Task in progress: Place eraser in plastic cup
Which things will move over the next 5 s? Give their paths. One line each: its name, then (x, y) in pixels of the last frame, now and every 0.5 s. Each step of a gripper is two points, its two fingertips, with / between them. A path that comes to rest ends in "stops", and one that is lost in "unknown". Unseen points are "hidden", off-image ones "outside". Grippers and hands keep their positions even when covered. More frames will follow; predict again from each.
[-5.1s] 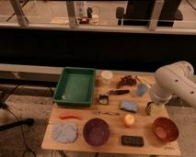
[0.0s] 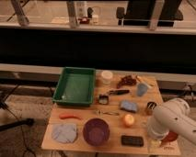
robot's right gripper: (152, 149)/(142, 124) (148, 155)/(138, 129) outside/(135, 132) outside/(134, 133) outside/(133, 133) (142, 155)/(133, 131) (142, 155)/(134, 131) (142, 155)/(134, 130) (142, 155)/(134, 131) (142, 154)/(134, 131) (139, 147)/(135, 135)

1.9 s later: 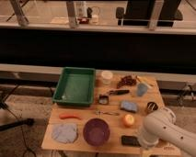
black rectangular eraser: (132, 141) (132, 141) (132, 141) (132, 141) (132, 141) (132, 141) (132, 142) (133, 141) (134, 134) (135, 121) (136, 111)
robot's right gripper: outside/(133, 133) (142, 155)/(132, 131) (142, 155)/(134, 130) (142, 155)/(134, 130) (142, 154)/(134, 130) (142, 155)/(134, 131) (140, 149)/(135, 134) (138, 141)/(137, 139) (141, 134)/(141, 132) (142, 119)/(142, 118) (140, 109)/(140, 108)

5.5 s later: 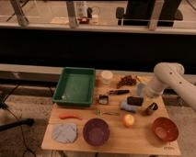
black rectangular eraser: (137, 101) (139, 97) (142, 96) (142, 96) (142, 96) (142, 95) (143, 95) (142, 94) (141, 96) (141, 95) (141, 93)
robot's right gripper: (142, 101)/(142, 100) (145, 96)/(144, 95) (147, 95)/(146, 94) (147, 95)/(146, 94) (147, 95)/(146, 94) (147, 95)/(147, 94) (148, 95)/(148, 93) (147, 94)/(147, 92) (147, 101)/(144, 89) (145, 98)/(144, 90) (145, 93)/(145, 92)

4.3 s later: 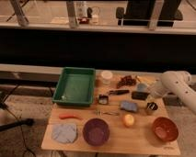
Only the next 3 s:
black rectangular eraser: (141, 96) (141, 93) (140, 92) (141, 90) (141, 87) (141, 85) (141, 84)
robot's right gripper: (146, 102)/(145, 88) (145, 94)/(145, 92) (145, 92)/(145, 91) (145, 90)/(145, 89) (145, 87)/(145, 86) (145, 84)/(145, 83) (146, 84)/(146, 83)

